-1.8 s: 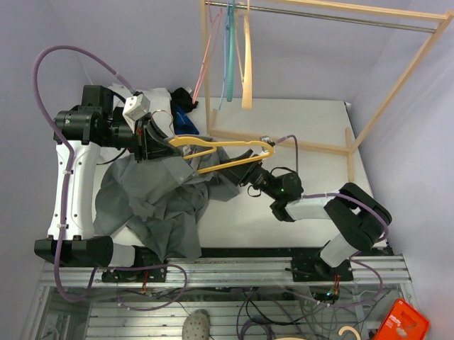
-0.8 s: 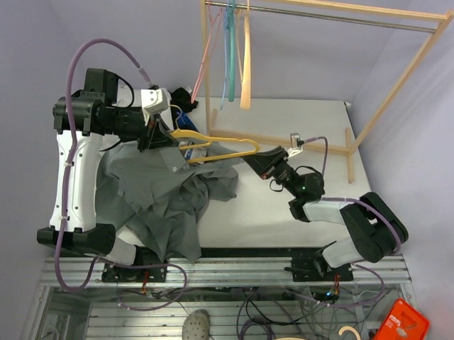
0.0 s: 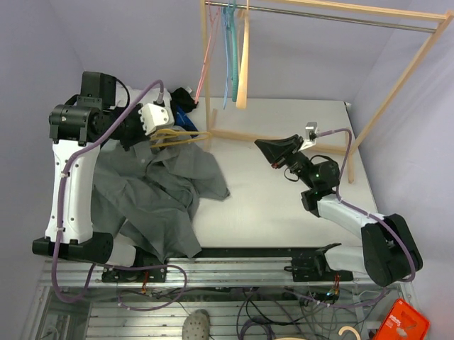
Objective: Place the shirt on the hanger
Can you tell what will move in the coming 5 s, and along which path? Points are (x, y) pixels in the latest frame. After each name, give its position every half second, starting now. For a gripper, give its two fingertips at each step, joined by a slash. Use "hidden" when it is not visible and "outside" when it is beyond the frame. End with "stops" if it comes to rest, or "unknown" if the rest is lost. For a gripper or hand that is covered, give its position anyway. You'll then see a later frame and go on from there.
gray shirt: (152, 190) (150, 190) (155, 204) (156, 204) (157, 205) (156, 204) (156, 202) (157, 201) (163, 201) (168, 203) (168, 203)
yellow hanger: (157, 140) (157, 140) (183, 178) (185, 181) (187, 183) (187, 181) (190, 173) (191, 170) (203, 178) (206, 186) (207, 188)
robot's left gripper: (150, 136)/(150, 137) (151, 136)/(152, 137) (183, 173)/(183, 175) (188, 179)/(188, 180) (189, 179)/(189, 180) (190, 177)/(189, 179) (191, 162)/(190, 188) (166, 127)/(176, 160) (145, 145)/(155, 167) (162, 139)/(166, 160) (179, 165)/(178, 178)
robot's right gripper: (257, 140)/(257, 140) (246, 156)/(257, 140) (246, 158)/(257, 132) (229, 188)/(227, 157) (217, 196)/(213, 168) (203, 188)/(201, 178) (202, 184)/(201, 174) (207, 182)/(208, 173) (222, 195)/(223, 185) (228, 204)/(228, 194) (229, 205)/(228, 195)

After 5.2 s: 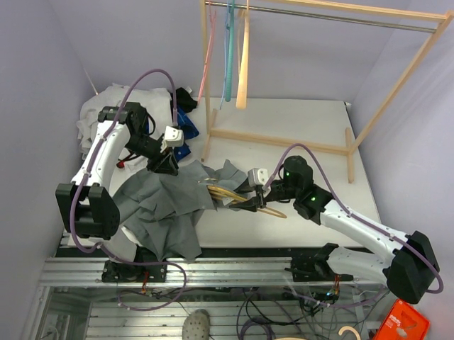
robot's left gripper: (179, 168)/(178, 174) (180, 174)/(180, 174) (175, 171)/(175, 171) (173, 177)/(173, 177) (173, 175)/(173, 175) (175, 179)/(174, 185) (177, 183)/(177, 183) (193, 182)/(192, 187) (194, 182)/(194, 185) (195, 175)/(195, 178) (203, 185)/(201, 193)
robot's right gripper: (229, 205)/(228, 195) (229, 205)/(228, 195) (229, 199)/(228, 189) (225, 203)/(224, 193) (225, 201)/(224, 191) (224, 200)/(223, 191) (224, 199)/(224, 189) (225, 199)/(224, 189) (224, 197)/(224, 187) (223, 196)/(223, 186) (221, 192)/(220, 183)

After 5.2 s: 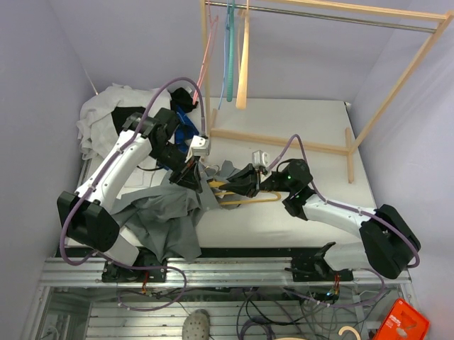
gray shirt: (172, 208) (172, 208) (169, 206) (169, 205) (170, 205) (172, 205) (174, 206) (174, 203) (173, 199) (173, 189) (170, 182)
yellow hanger: (209, 193) (209, 188) (209, 186) (209, 186) (211, 188) (211, 193) (211, 193) (215, 182) (219, 170) (215, 149) (206, 135)
robot's left gripper: (203, 190)/(203, 190) (212, 179)/(206, 197) (200, 156)/(202, 178) (183, 180)/(182, 203) (183, 180)/(181, 202) (184, 174)/(182, 194) (189, 193)/(188, 209) (193, 189)/(192, 190) (192, 177)/(192, 178) (179, 141)/(179, 142) (174, 141)/(174, 142)
robot's right gripper: (219, 185)/(219, 183) (218, 184)/(218, 182) (219, 182)/(219, 180) (221, 181)/(221, 179) (221, 185)/(221, 183) (223, 189)/(223, 187) (223, 189)/(223, 187) (225, 177)/(225, 175) (221, 179)/(228, 149) (280, 173)/(300, 153) (247, 186)/(254, 179)

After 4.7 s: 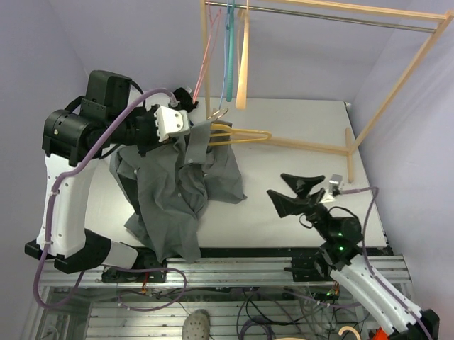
gray shirt: (172, 182) (168, 183) (165, 183) (162, 183) (162, 183) (162, 183) (162, 183) (164, 184) (167, 183) stops
yellow hanger: (210, 135) (203, 135) (197, 137) (191, 136) (192, 136) (192, 138) (193, 134) (195, 137) (199, 134) stops
robot's left gripper: (175, 139)/(176, 140) (169, 140)/(169, 141) (162, 144)/(163, 145) (157, 145)/(158, 146) (158, 146)/(158, 147) (158, 146)/(158, 147) (160, 147)/(160, 147) (163, 148)/(163, 149) (166, 142)/(166, 143) stops
robot's right gripper: (269, 189)/(282, 173) (233, 167)/(237, 161) (239, 155)/(236, 157) (221, 140)/(214, 146) (215, 137)/(211, 141) (218, 149)/(218, 149) (246, 137)/(246, 137) (241, 146)/(231, 155) (256, 149)/(240, 159) (231, 145)/(219, 157) (221, 145)/(216, 150)

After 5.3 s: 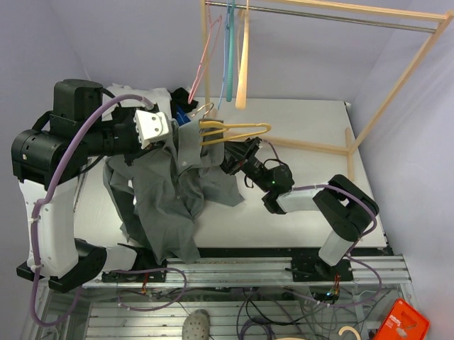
gray shirt: (167, 183) (167, 183) (171, 184) (177, 185) (181, 184) (187, 183) (183, 184) (183, 187) stops
yellow hanger: (198, 133) (198, 133) (199, 135) (202, 137) (201, 137) (193, 139) (189, 140) (192, 145) (189, 141) (197, 152) (197, 153)
robot's left gripper: (165, 142)/(165, 143) (164, 142)/(165, 143) (164, 144)/(164, 144) (172, 145)/(172, 146) (166, 145)/(167, 146) (158, 150)/(158, 151) (162, 153)/(163, 157) (182, 166)/(183, 169) (176, 152)/(176, 153) (179, 157)/(179, 158) (178, 157)/(178, 158)
robot's right gripper: (219, 141)/(211, 149) (216, 144)/(213, 146) (240, 137)/(239, 138) (250, 127)/(249, 127) (263, 124)/(263, 124) (264, 121)/(265, 121) (254, 121)/(254, 120) (243, 122)/(244, 121) (246, 131)/(247, 131) (241, 116)/(242, 115) (240, 135)/(240, 135)

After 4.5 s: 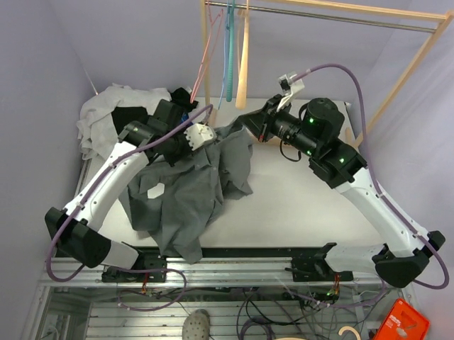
gray shirt: (184, 189) (183, 190) (190, 193) (194, 194) (193, 194) (193, 194) (192, 194) (192, 191) (192, 190) (197, 199) (201, 209)
yellow hanger: (197, 153) (197, 153) (196, 156) (199, 155) (199, 157) (199, 156) (199, 154) (199, 151) (200, 151) (205, 169) (209, 186)
robot's left gripper: (180, 157)/(180, 158) (178, 157)/(178, 158) (184, 162)/(184, 162) (185, 160)/(185, 161) (184, 162)/(184, 163) (183, 162)/(183, 163) (183, 160)/(183, 160) (184, 156)/(184, 156) (187, 156)/(187, 156) (196, 172)/(196, 172) (199, 187)/(198, 188)
robot's right gripper: (240, 116)/(241, 116) (241, 138)/(241, 137) (259, 157)/(260, 156) (252, 194)/(260, 171) (255, 180)/(269, 161) (251, 169)/(259, 160) (248, 169)/(250, 166) (241, 173)/(240, 172) (263, 184)/(262, 155) (265, 204)/(278, 175) (277, 204)/(289, 173)

